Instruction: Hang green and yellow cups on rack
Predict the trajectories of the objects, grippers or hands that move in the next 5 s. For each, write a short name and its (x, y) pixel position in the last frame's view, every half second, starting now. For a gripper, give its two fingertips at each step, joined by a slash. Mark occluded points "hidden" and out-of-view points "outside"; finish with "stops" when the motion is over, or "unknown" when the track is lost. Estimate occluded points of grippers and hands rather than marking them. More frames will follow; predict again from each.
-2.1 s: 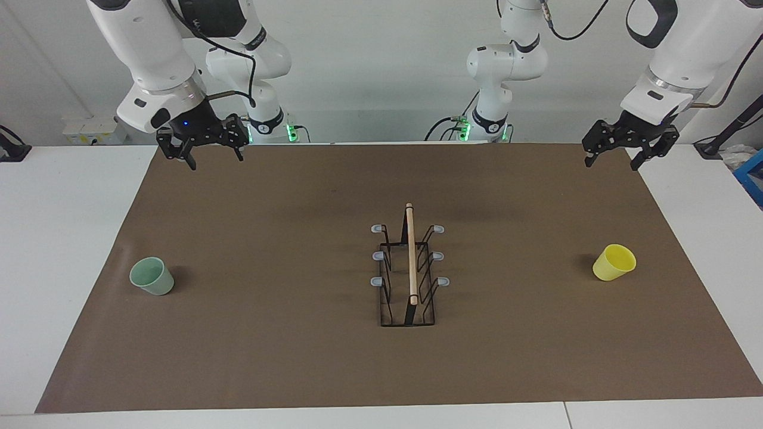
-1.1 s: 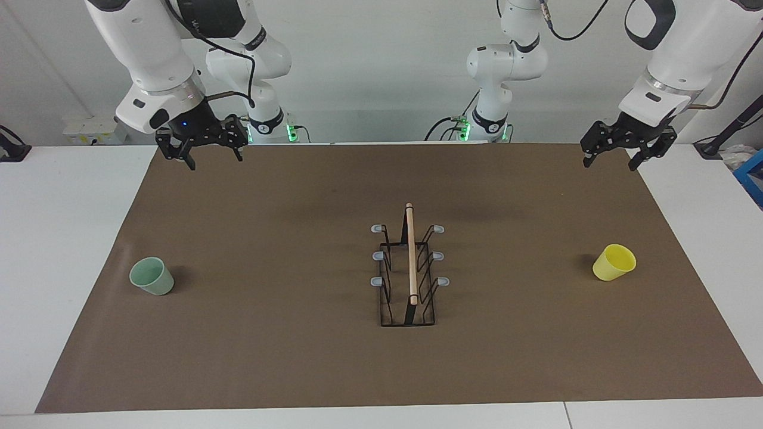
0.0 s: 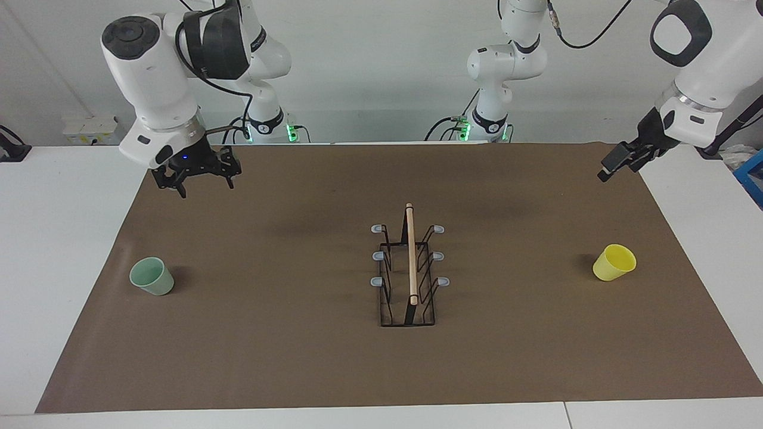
green cup: (151, 275) (151, 275) (151, 275) (151, 275) (151, 275) (151, 275) (151, 275) (154, 273) (161, 266) (175, 255) (204, 235)
yellow cup: (614, 262) (614, 262) (614, 262) (614, 262) (614, 262) (614, 262) (614, 263) (614, 265) (618, 268) (628, 261) (650, 236)
robot's left gripper: (610, 184)/(634, 172) (636, 212)/(640, 190) (669, 244)/(654, 215) (692, 278)/(670, 249) (695, 286)/(667, 258) (656, 275)/(630, 249) (638, 277)/(610, 253) (625, 289)/(595, 266) (622, 292)/(598, 276) (632, 284)/(606, 267) (664, 259)/(633, 244)
robot's right gripper: (183, 200)/(226, 191) (165, 234)/(204, 219) (150, 245)/(182, 223) (152, 266)/(168, 237) (167, 288)/(173, 257) (160, 294)/(165, 266) (155, 292)/(160, 266) (148, 296)/(151, 269) (149, 292)/(152, 273) (167, 275)/(176, 257) (195, 249)/(211, 231)

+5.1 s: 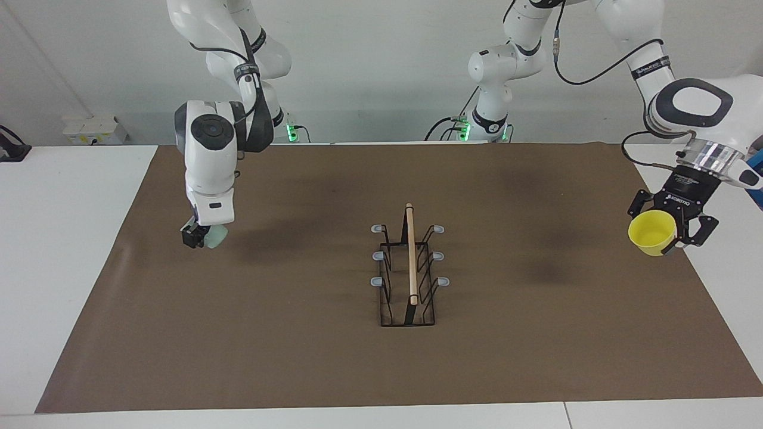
green cup: (209, 232) (238, 222) (271, 213) (285, 217) (337, 206) (364, 205) (372, 210) (379, 215) (385, 222) (390, 231) (388, 234)
yellow cup: (653, 232) (638, 199) (594, 191) (556, 193) (527, 203) (502, 210) (476, 222) (454, 228) (440, 226) (434, 232) (435, 236)
robot's left gripper: (666, 254)/(636, 239) (648, 217)/(626, 203) (602, 211)/(592, 198) (552, 212)/(558, 201) (519, 218)/(532, 214) (493, 222)/(508, 222) (457, 237)/(474, 239) (445, 239)/(463, 242) (429, 234)/(447, 237) (424, 233)/(449, 234) (444, 221)/(475, 220)
robot's right gripper: (199, 246)/(215, 228) (229, 235)/(248, 218) (266, 230)/(283, 209) (286, 237)/(303, 215) (350, 218)/(367, 196) (365, 223)/(382, 204) (378, 225)/(395, 206) (380, 231)/(397, 212) (385, 237)/(402, 219) (392, 248)/(407, 229) (389, 250)/(404, 231)

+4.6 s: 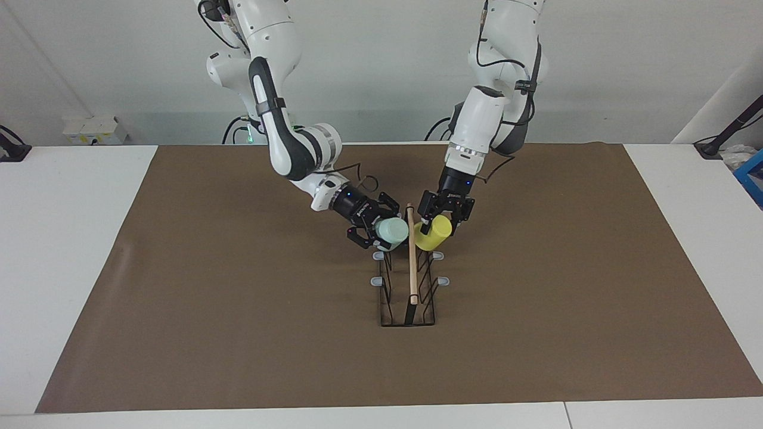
robot's left gripper: (422, 231)/(449, 232) (456, 219)/(487, 218) (515, 203)/(550, 202) (565, 199)/(602, 200) (586, 186)/(627, 187) (592, 167)/(635, 169) (587, 163)/(630, 165) (587, 163)/(629, 165) (586, 162)/(628, 164) (572, 156)/(615, 160) (573, 156)/(615, 159)
robot's right gripper: (391, 249)/(406, 230) (388, 250)/(404, 231) (386, 247)/(401, 229) (383, 249)/(401, 226) (371, 254)/(392, 231) (350, 260)/(373, 239) (337, 255)/(362, 237) (324, 254)/(347, 237) (303, 260)/(321, 247) (287, 264)/(301, 248) (269, 249)/(283, 219)

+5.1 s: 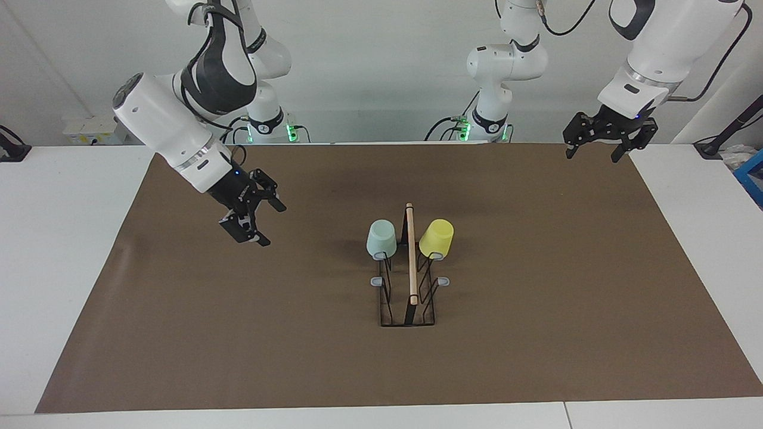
robot's right gripper: (268, 244)/(282, 213) (236, 213)/(264, 184) (207, 180)/(242, 158) (212, 171)/(251, 156) (198, 174)/(238, 160) (197, 173)/(239, 162) (194, 172)/(237, 163) stops

